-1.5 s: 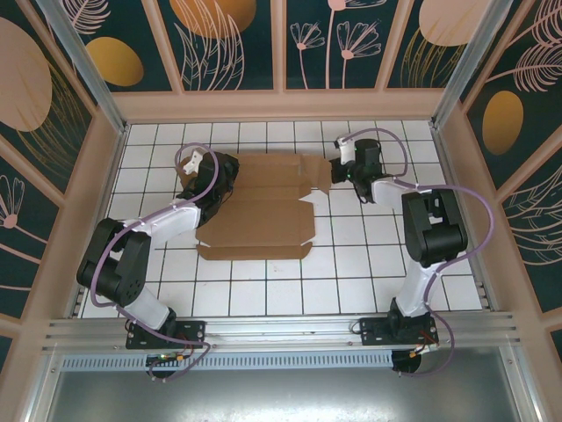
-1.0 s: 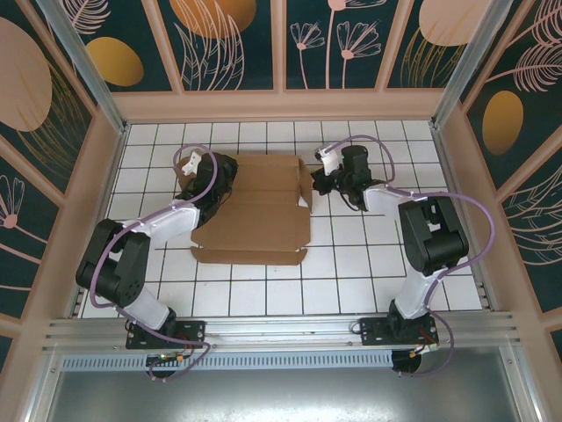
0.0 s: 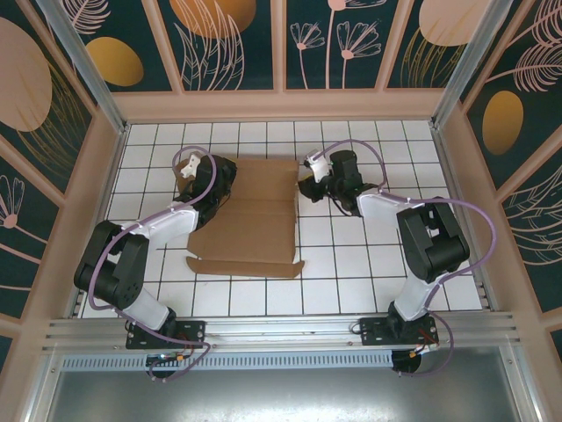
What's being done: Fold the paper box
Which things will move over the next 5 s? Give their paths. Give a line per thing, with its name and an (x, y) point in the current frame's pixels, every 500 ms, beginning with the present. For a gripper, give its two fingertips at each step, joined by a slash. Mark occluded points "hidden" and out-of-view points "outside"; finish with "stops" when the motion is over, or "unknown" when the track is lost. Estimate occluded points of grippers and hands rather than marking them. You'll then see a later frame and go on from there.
brown cardboard box: (243, 215) (238, 215) (232, 214) (233, 222) (238, 224) (238, 225) (239, 225) (241, 224) (245, 219) (248, 213) (249, 213)
robot's left gripper: (229, 163)/(229, 163) (227, 165)/(227, 165) (227, 153)/(227, 153) (226, 165)/(226, 165) (226, 173)/(226, 172) stops
robot's right gripper: (299, 183)/(302, 181) (295, 186)/(298, 183) (292, 183)/(296, 180) (292, 193)/(298, 189) (297, 200)/(305, 195) (296, 207)/(306, 199) (283, 214)/(297, 201) (286, 201)/(300, 191) (292, 188)/(300, 185) (296, 179)/(299, 178) (297, 179)/(299, 179)

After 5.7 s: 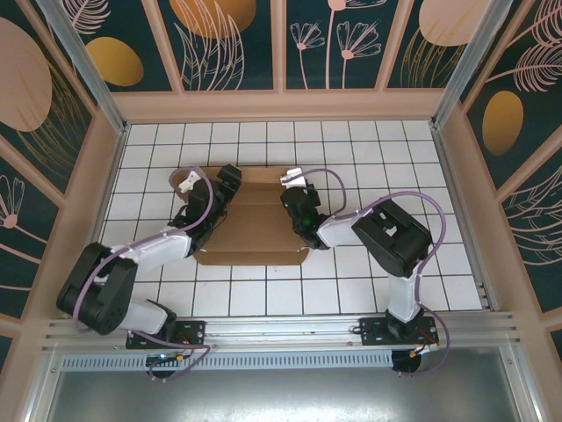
brown cardboard box: (249, 215) (257, 214) (263, 214) (265, 213) (266, 213) (265, 213) (265, 212) (266, 211) stops
robot's left gripper: (225, 186)/(235, 169) (202, 205)/(218, 188) (178, 197)/(199, 182) (211, 188)/(227, 177) (219, 180)/(233, 170) (228, 174)/(234, 167) (233, 169)/(234, 167) (231, 174)/(234, 167) (203, 169)/(208, 164) (222, 213)/(224, 211) (218, 195)/(221, 191)
robot's right gripper: (299, 181)/(301, 180) (308, 177)/(310, 176) (312, 176)/(314, 175) (314, 176)/(316, 175) (314, 177)/(316, 176) (313, 177)/(315, 177) (314, 177)/(315, 176) (315, 176)/(316, 175) stops

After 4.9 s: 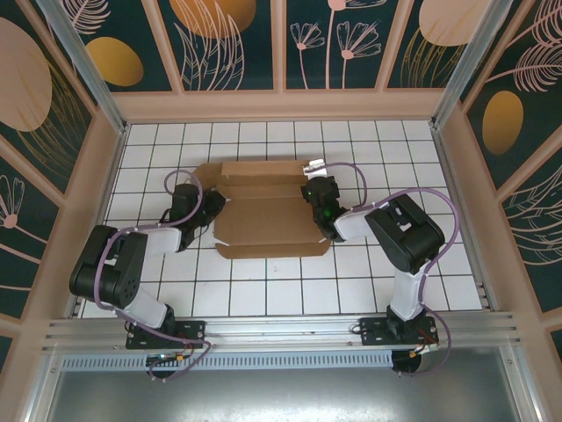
robot's left gripper: (220, 200)/(222, 197) (212, 189)/(214, 186) (214, 193)/(217, 189) (227, 188)/(232, 181) (237, 184)/(242, 177) (228, 192)/(235, 183) (213, 189)/(215, 187) (212, 188)/(212, 188) (175, 173)/(175, 172) (193, 174)/(195, 173) (208, 180)/(213, 178)

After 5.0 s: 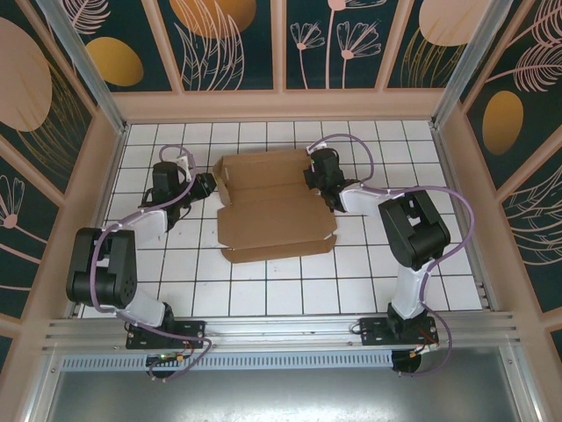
robot's left gripper: (208, 180)/(213, 178) (217, 185)/(223, 184) (212, 191)/(220, 190) (217, 191)/(230, 192) (216, 184)/(232, 186) (218, 177)/(235, 181) (220, 175)/(230, 176) (218, 174)/(220, 174) (220, 172)/(224, 172) (216, 183)/(236, 180) (212, 185)/(231, 184)

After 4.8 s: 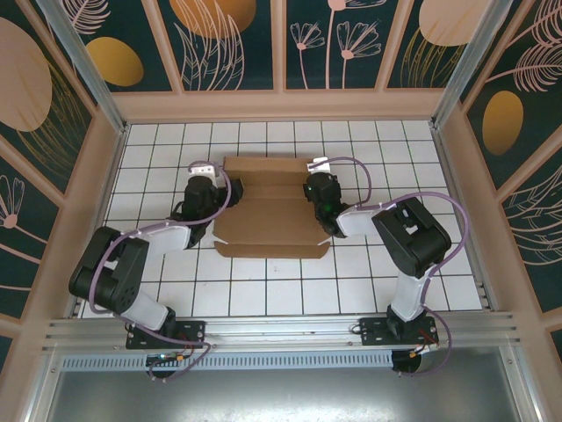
brown cardboard box: (272, 207) (273, 207) (273, 207) (273, 207) (274, 208) (276, 209) (275, 205) (281, 187) (290, 172) (285, 181) (280, 187)
robot's left gripper: (216, 183)/(237, 180) (206, 162)/(225, 158) (217, 164)/(230, 159) (218, 163)/(231, 158) (215, 164)/(232, 158) (210, 159)/(226, 153) (201, 160)/(217, 154) (197, 153)/(213, 146) (193, 155)/(209, 146) (223, 190)/(236, 181) (249, 189)/(256, 183)
robot's right gripper: (320, 174)/(322, 174) (321, 174)/(323, 174) (321, 174)/(323, 174) (313, 177)/(324, 174) (311, 171)/(332, 165) (300, 159)/(316, 150) (288, 163)/(292, 159) (296, 140)/(300, 138) (317, 173)/(322, 174) (334, 185)/(339, 187) (313, 215)/(318, 216)

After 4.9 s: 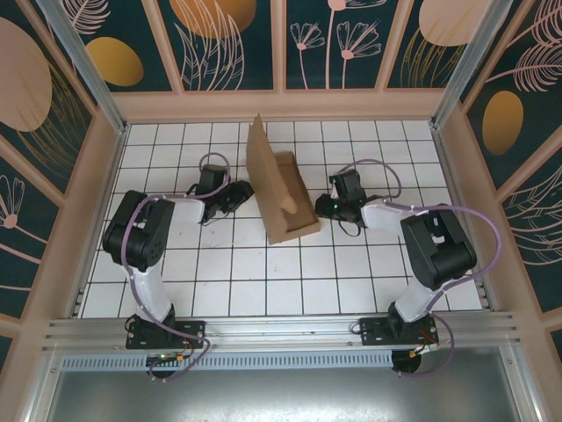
brown cardboard box: (279, 186) (285, 189) (284, 186) (282, 185) (270, 188) (269, 188) (269, 188) (269, 188) (269, 185) (268, 180) (267, 178)
robot's left gripper: (244, 198)/(252, 191) (256, 175)/(267, 168) (202, 156)/(216, 147) (184, 168)/(201, 158) (180, 159)/(195, 152) (187, 167)/(204, 172) (201, 161)/(213, 170) (208, 158)/(213, 164) (213, 166)/(213, 166) (216, 159)/(216, 159) (217, 156)/(217, 156)
robot's right gripper: (319, 207)/(324, 208) (276, 230)/(285, 230) (311, 190)/(325, 191) (326, 190)/(337, 191) (316, 198)/(327, 199) (330, 178)/(343, 166) (330, 167)/(341, 152) (324, 165)/(331, 153) (323, 163)/(323, 162) (320, 160)/(320, 160) (310, 159)/(310, 159)

